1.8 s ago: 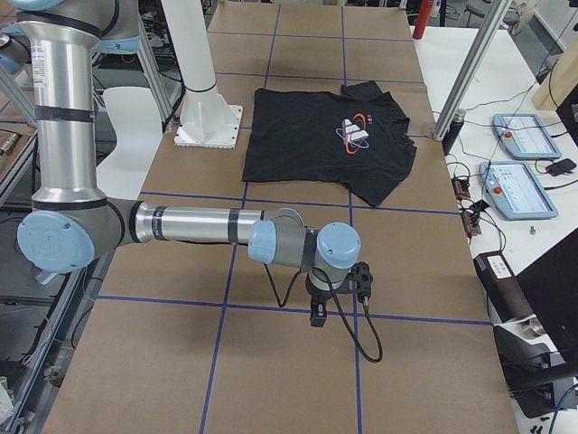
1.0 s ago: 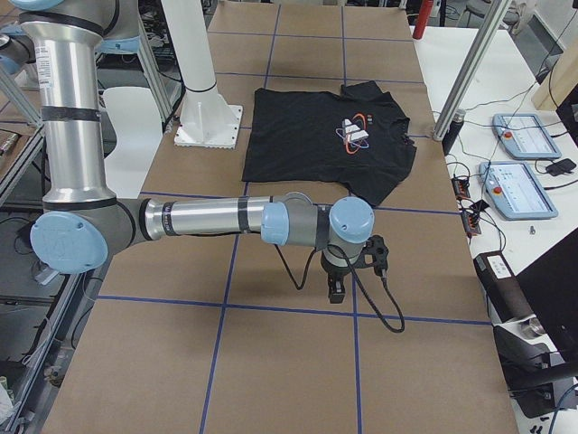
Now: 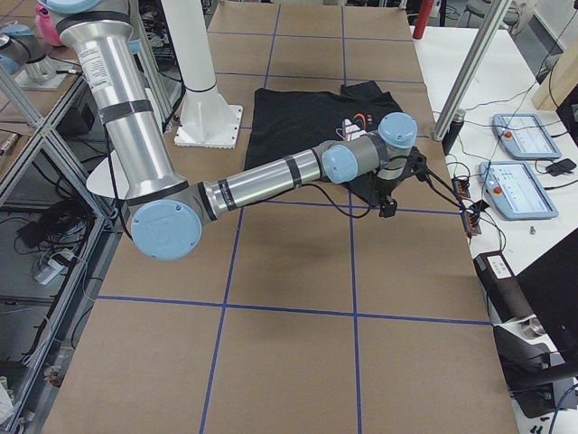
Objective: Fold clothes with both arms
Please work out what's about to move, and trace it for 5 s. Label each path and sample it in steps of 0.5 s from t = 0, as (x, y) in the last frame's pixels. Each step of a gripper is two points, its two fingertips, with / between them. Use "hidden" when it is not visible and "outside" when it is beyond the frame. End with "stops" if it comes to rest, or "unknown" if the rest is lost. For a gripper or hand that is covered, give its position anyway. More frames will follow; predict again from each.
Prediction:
robot's left gripper: outside/(358, 0) (365, 10)/(361, 16) (367, 20)/(364, 25) stops
robot's right gripper: (371, 190)/(381, 215) (378, 185)/(388, 208) (378, 182)/(389, 202) (375, 188)/(384, 205) (370, 196)/(377, 209) stops

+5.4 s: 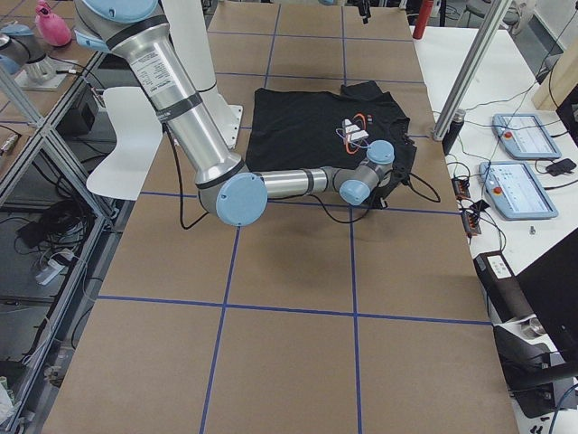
robot's left gripper: (368, 19)/(365, 25) (368, 19)/(365, 25) (368, 19)/(365, 25) (368, 19)/(365, 25) (368, 19)/(365, 25) (368, 19)/(365, 25) (368, 19)/(366, 25) (369, 27)/(367, 31) (369, 51)/(368, 56) (374, 68)/(374, 74) (373, 75)/(373, 82)
robot's right gripper: (374, 202)/(376, 207) (377, 201)/(377, 201) (379, 180)/(379, 181) (375, 148)/(375, 148) (384, 138)/(384, 138) (388, 138)/(388, 138) (388, 131)/(390, 139) (389, 114)/(393, 133) (389, 117)/(391, 137) stops

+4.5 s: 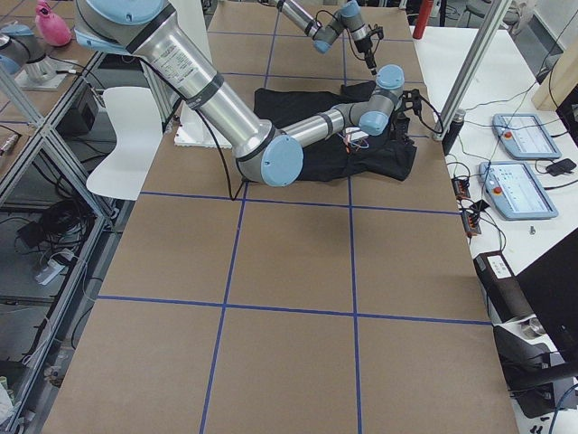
robot's left gripper: (374, 68)/(374, 75) (373, 75)/(373, 82) (374, 77)/(374, 84) (373, 80)/(373, 85) (372, 81)/(372, 87) (372, 82)/(372, 86) (373, 81)/(373, 86) (373, 82)/(373, 85) (375, 83)/(375, 83) (376, 79)/(376, 80) (360, 90)/(360, 90)

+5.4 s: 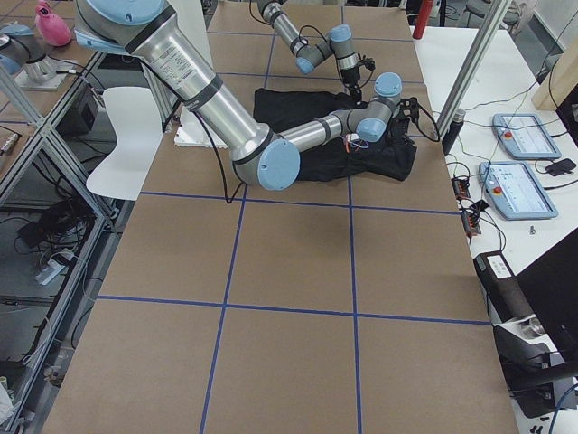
robot's left gripper: (359, 109)/(359, 109) (374, 110)/(374, 111) (374, 112)/(374, 112) (368, 115)/(368, 115) (363, 113)/(366, 116) (353, 100)/(356, 102) (327, 74)/(329, 75) (304, 60)/(306, 61) (278, 76)/(279, 79) (263, 85)/(263, 89) (260, 89)/(260, 94)
robot's right gripper: (386, 124)/(388, 144) (386, 125)/(388, 145) (384, 128)/(387, 148) (382, 132)/(384, 152) (381, 133)/(383, 153) (376, 128)/(378, 149) (351, 137)/(350, 159) (320, 147)/(316, 170) (302, 150)/(298, 172) stops

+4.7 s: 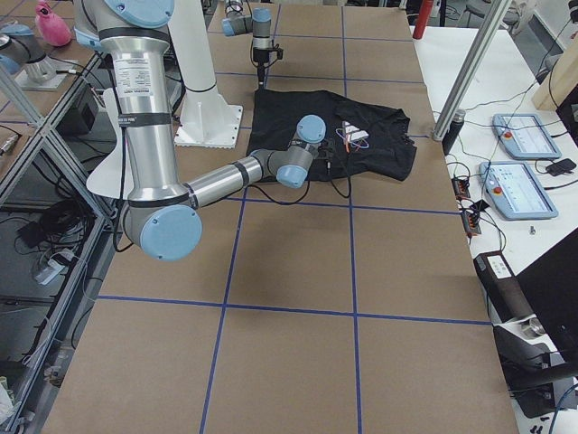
robot's right gripper: (300, 148)/(296, 171) (300, 148)/(296, 170) (299, 149)/(296, 171) (294, 148)/(291, 170) (272, 143)/(269, 165) (255, 157)/(251, 177) (250, 163)/(247, 183) (248, 168)/(246, 180) (247, 170)/(245, 181) (245, 172)/(243, 182) (243, 173)/(241, 183)

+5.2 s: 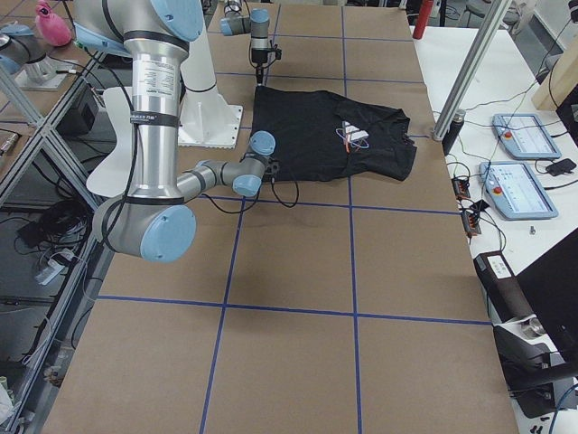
black printed T-shirt: (326, 137) (326, 137) (326, 137) (317, 135) (305, 133) (293, 128) (296, 126) (309, 126) (323, 126) (327, 127) (329, 128)
robot's left gripper: (260, 92)/(260, 92) (260, 92)/(260, 92) (260, 92)/(260, 92) (259, 88)/(259, 88) (252, 68)/(252, 69) (236, 62)/(235, 62) (246, 51)/(245, 51) (276, 54)/(276, 54) (306, 49)/(306, 49) (332, 57)/(332, 57) (346, 69)/(346, 69)
robot's right gripper: (242, 174)/(240, 183) (242, 178)/(242, 180) (245, 178)/(245, 178) (243, 168)/(243, 169) (228, 154)/(228, 154) (218, 144)/(218, 145) (241, 137)/(241, 138) (280, 128)/(280, 129) (313, 133)/(313, 133) (334, 140)/(334, 141) (354, 147)/(354, 148)

